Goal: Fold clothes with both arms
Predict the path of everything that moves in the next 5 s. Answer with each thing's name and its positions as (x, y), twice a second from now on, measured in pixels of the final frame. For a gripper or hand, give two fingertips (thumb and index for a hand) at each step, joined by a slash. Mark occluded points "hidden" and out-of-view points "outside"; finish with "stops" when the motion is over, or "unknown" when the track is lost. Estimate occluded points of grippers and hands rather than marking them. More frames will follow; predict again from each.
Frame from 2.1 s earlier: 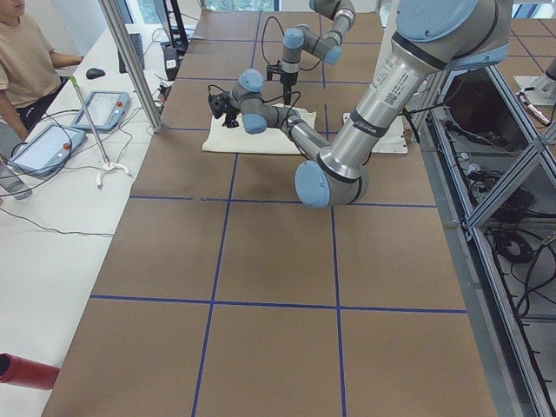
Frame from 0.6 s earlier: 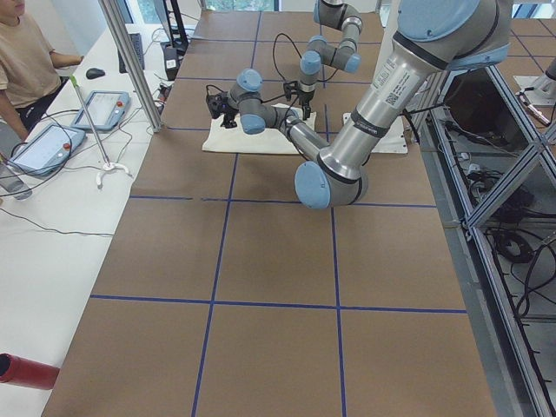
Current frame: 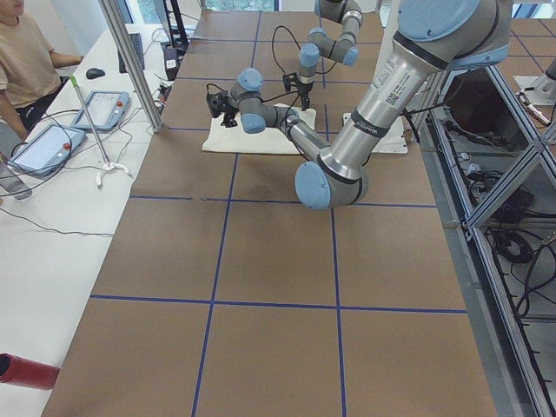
hand on the left: (29, 136)/(24, 143) (29, 136)/(24, 143) (29, 136)/(24, 143) (29, 136)/(24, 143) (24, 104)/(23, 108) (19, 66)/(21, 67) (14, 29)/(20, 26) (12, 19)/(19, 15) (13, 22)/(20, 18) (33, 93)/(36, 99) (38, 120)/(38, 128)
robot's left gripper: (222, 125)/(219, 116) (223, 121)/(220, 112) (224, 119)/(221, 109) (225, 120)/(222, 111) (226, 120)/(222, 110) (226, 120)/(222, 110) (226, 119)/(223, 110) (226, 120)/(223, 110) (226, 119)/(223, 110) (227, 120)/(223, 110) (250, 123)/(246, 114)
robot's right gripper: (304, 110)/(300, 96) (304, 99)/(299, 86) (304, 105)/(303, 91) (299, 110)/(307, 102) (296, 114)/(305, 110) (295, 115)/(304, 111) (296, 112)/(304, 108) (297, 113)/(305, 109) (300, 113)/(303, 111) (302, 112)/(303, 112) (304, 107)/(304, 107)

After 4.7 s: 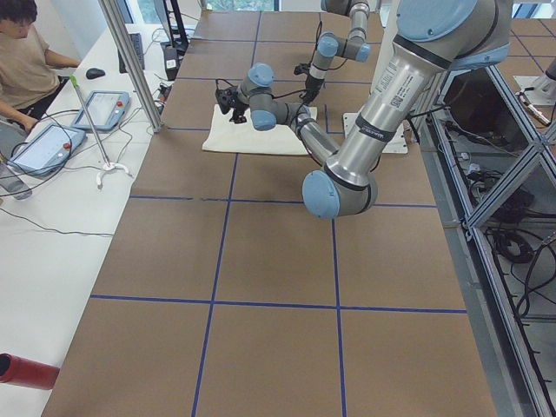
cream cloth garment: (260, 130) (261, 129) (263, 127) (263, 127) (263, 127) (263, 127) (263, 127) (265, 127) (270, 127) stops
hand on the left: (37, 122)/(36, 129) (39, 120)/(38, 126) (40, 118)/(40, 123) (40, 117)/(41, 122) (40, 116)/(41, 122) (40, 116)/(41, 122) (51, 87)/(56, 93) (59, 71)/(66, 76) (63, 75)/(69, 79) (67, 78)/(71, 82) (67, 78)/(71, 82)
hand on the right: (76, 63)/(82, 62) (75, 65)/(80, 64) (74, 67)/(79, 66) (73, 68)/(78, 68) (73, 68)/(77, 68) (72, 69)/(77, 69) (66, 65)/(71, 70) (64, 64)/(69, 71) (68, 67)/(72, 73) (71, 70)/(76, 75) (71, 71)/(76, 75)
robot's left gripper: (232, 121)/(228, 111) (262, 125)/(257, 116) (289, 141)/(283, 130) (306, 150)/(299, 139) (313, 156)/(306, 146) (316, 155)/(310, 146) (318, 154)/(314, 148) (316, 150)/(316, 150) (320, 137)/(320, 137) (333, 118)/(333, 118) (321, 107)/(320, 106)
robot's right gripper: (303, 111)/(303, 110) (305, 105)/(305, 104) (304, 104)/(305, 103) (304, 103)/(304, 103) (304, 103)/(304, 103) (304, 103)/(304, 103) (304, 103)/(304, 103) (304, 103)/(304, 103) (305, 101)/(305, 101) (313, 95)/(314, 95) (308, 87)/(308, 87)

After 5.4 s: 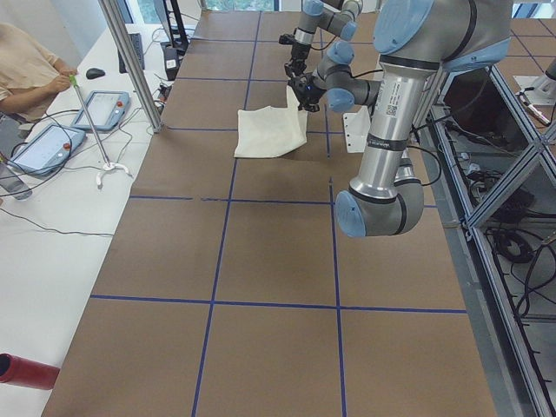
cream cloth garment: (273, 129) (268, 131) (263, 131) (258, 131) (253, 131) stops
hand on the left: (67, 78)/(71, 82) (67, 78)/(71, 82) (67, 78)/(71, 82) (67, 78)/(71, 82) (66, 78)/(71, 81) (42, 54)/(46, 55) (17, 30)/(22, 29) (3, 19)/(7, 16) (2, 21)/(4, 18) (1, 21)/(2, 17) (1, 19)/(2, 14)
robot's left gripper: (299, 110)/(299, 110) (281, 124)/(281, 123) (260, 131)/(260, 131) (245, 139)/(244, 138) (227, 145)/(227, 143) (226, 137)/(223, 122) (237, 143)/(236, 131) (225, 184)/(230, 171) (203, 237)/(212, 223) (203, 251)/(217, 229) (229, 278)/(240, 250)
robot's right gripper: (289, 87)/(290, 87) (276, 90)/(276, 90) (263, 95)/(264, 95) (253, 99)/(254, 99) (232, 102)/(234, 102) (218, 89)/(230, 86) (227, 72)/(235, 67) (232, 32)/(235, 27) (246, 10)/(246, 4) (252, 9)/(252, 3) (257, 13)/(256, 7)

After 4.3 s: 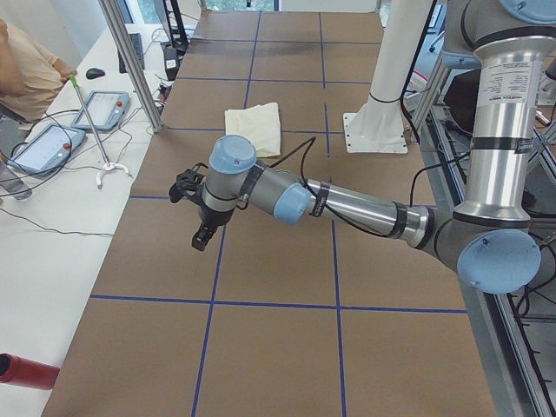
hand on the left: (1, 23)/(3, 19) (1, 20)/(2, 15) (2, 17)/(2, 12) (2, 16)/(2, 11) (2, 17)/(2, 12) (2, 17)/(2, 11) (2, 17)/(3, 11) (2, 17)/(4, 11) (3, 17)/(5, 11) (6, 18)/(10, 13) (10, 19)/(15, 15)
robot's left gripper: (201, 248)/(212, 232) (215, 263)/(229, 235) (237, 290)/(247, 261) (240, 290)/(250, 260) (243, 280)/(251, 251) (247, 275)/(257, 246) stops
robot's right gripper: (250, 8)/(249, 2) (255, 11)/(254, 5) (258, 15)/(257, 9) (263, 20)/(263, 12) (265, 19)/(265, 11) (268, 19)/(268, 11) (276, 19)/(275, 13) stops

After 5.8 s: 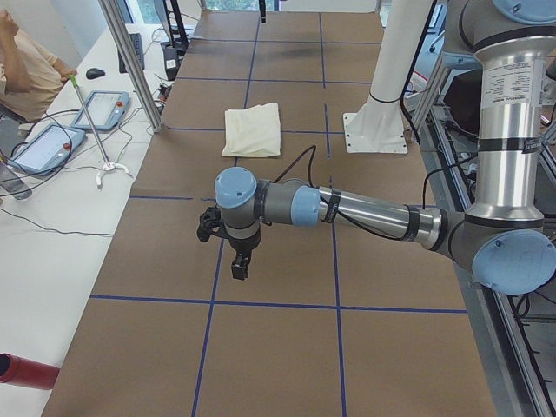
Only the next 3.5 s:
hand on the left: (2, 16)/(5, 10) (3, 15)/(6, 10) (17, 22)/(21, 20) (31, 29)/(36, 30) (41, 37)/(48, 40) (49, 44)/(58, 50) (55, 59)/(64, 66) (61, 80)/(66, 86)
hand on the right: (70, 72)/(75, 75) (70, 72)/(74, 75) (66, 69)/(71, 74) (63, 66)/(67, 73) (58, 59)/(64, 66) (52, 49)/(60, 55) (57, 52)/(65, 56) (69, 63)/(75, 66)
robot's left gripper: (244, 275)/(253, 247) (235, 277)/(245, 248) (225, 282)/(235, 253) (226, 284)/(236, 255) stops

